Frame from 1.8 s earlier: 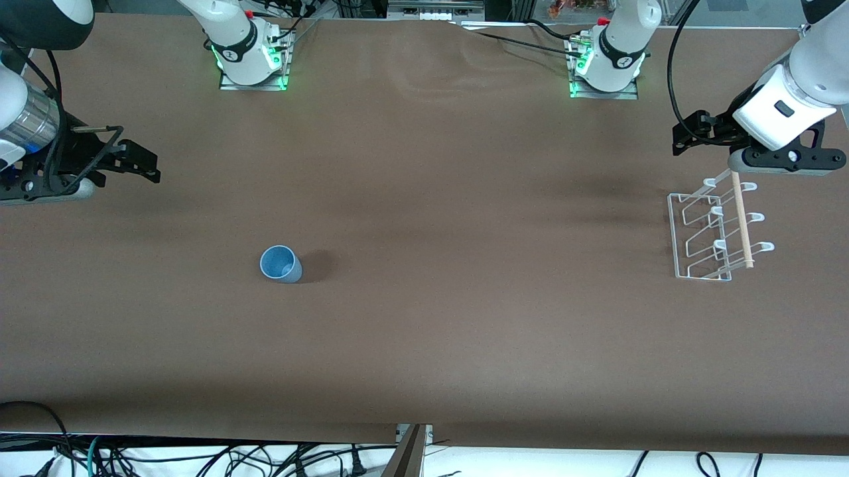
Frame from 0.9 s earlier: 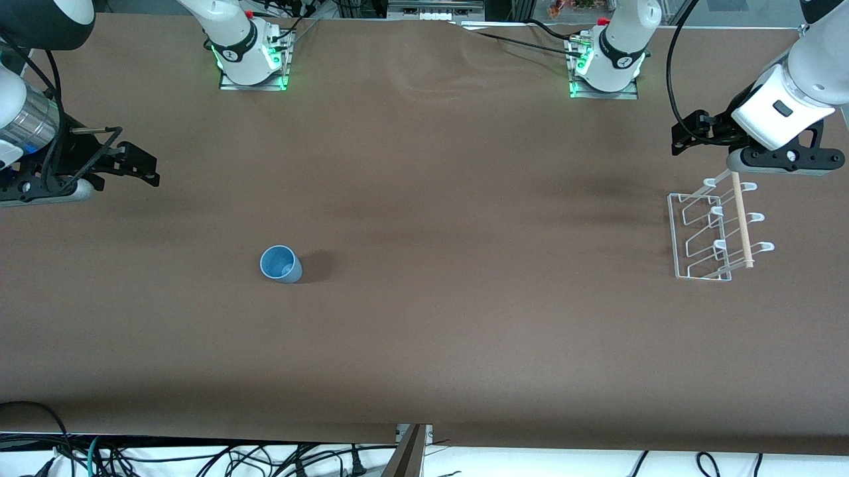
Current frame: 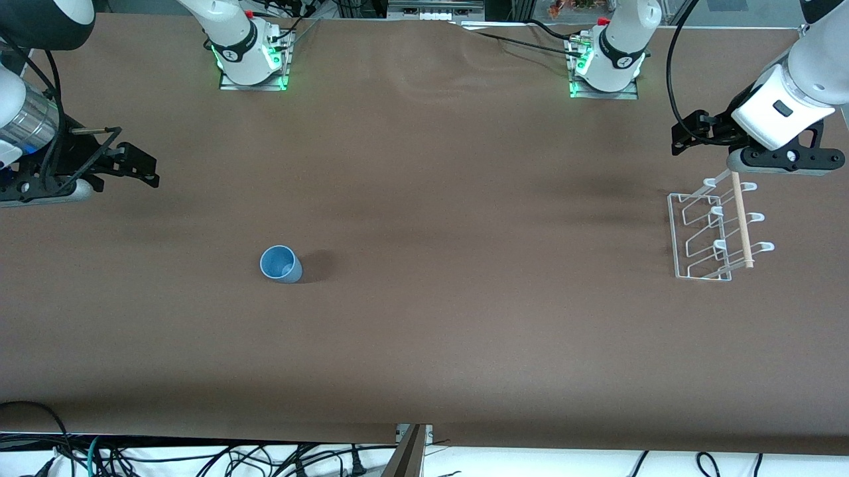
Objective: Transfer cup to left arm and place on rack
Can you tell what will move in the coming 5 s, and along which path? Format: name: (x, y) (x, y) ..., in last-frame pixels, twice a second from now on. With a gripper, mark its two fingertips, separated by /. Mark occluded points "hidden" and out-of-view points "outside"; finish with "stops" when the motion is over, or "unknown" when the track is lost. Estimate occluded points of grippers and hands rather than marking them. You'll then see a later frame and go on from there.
robot's right gripper: (105, 187)/(155, 183) (104, 188)/(155, 184) (104, 189)/(154, 185) (103, 189)/(154, 185) (103, 190)/(154, 186) (110, 190)/(161, 186) (160, 227)/(203, 223) (212, 258)/(250, 253) (240, 271)/(275, 266) (242, 272)/(276, 266) (268, 269)/(277, 268)

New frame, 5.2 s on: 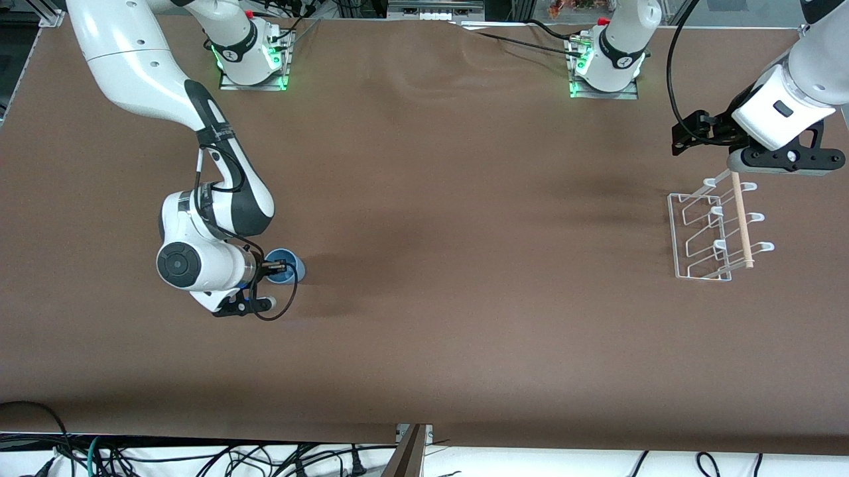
blue cup: (284, 266) (317, 262) (388, 245) (460, 227) (493, 207) (501, 192) (501, 192) (504, 192) (530, 191) (595, 193) (675, 196)
robot's left gripper: (675, 150)/(727, 153) (648, 165)/(696, 169) (581, 170)/(620, 189) (560, 170)/(582, 209) (537, 181)/(541, 230) (512, 177)/(508, 223) (508, 175)/(502, 215) (506, 180)/(502, 213) (526, 179)/(522, 213) (593, 181)/(589, 215) (686, 189)/(690, 222)
robot's right gripper: (272, 270)/(274, 269) (305, 263)/(306, 263) (391, 243)/(393, 244) (462, 222)/(463, 223) (490, 195)/(491, 196) (491, 182)/(493, 183) (492, 183)/(493, 184) (492, 183)/(494, 184) (490, 186)/(496, 191) (432, 196)/(459, 218) (266, 209)/(292, 231)

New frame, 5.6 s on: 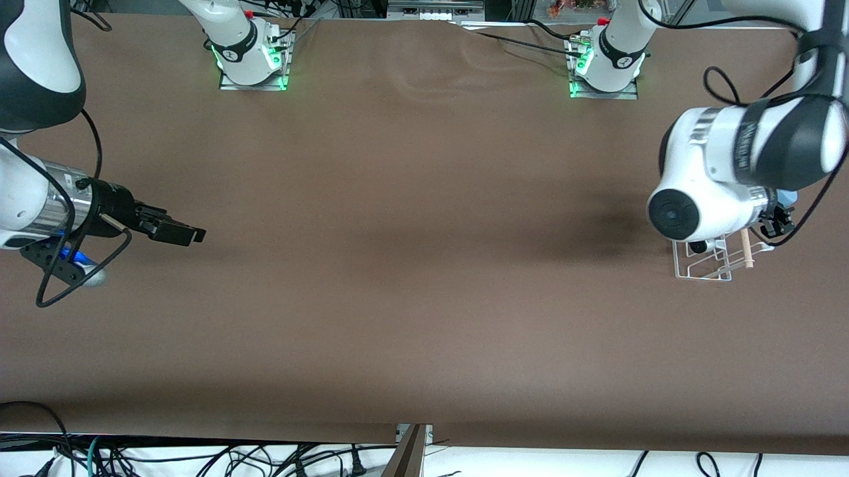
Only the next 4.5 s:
blue cup: (772, 200) (764, 190) (731, 171) (727, 172) (708, 186) (696, 195) (695, 196) hidden hidden (695, 196)
robot's left gripper: (771, 177)/(786, 209) (776, 167)/(796, 195) (739, 147)/(755, 170) (738, 148)/(754, 170) (733, 150)/(749, 171) (732, 150)/(753, 176) (708, 156)/(750, 173) (674, 168)/(726, 181) (655, 169)/(707, 181) (669, 177)/(723, 185)
robot's right gripper: (168, 217)/(203, 235) (142, 209)/(185, 221) (110, 177)/(157, 184) (116, 180)/(163, 186) stops

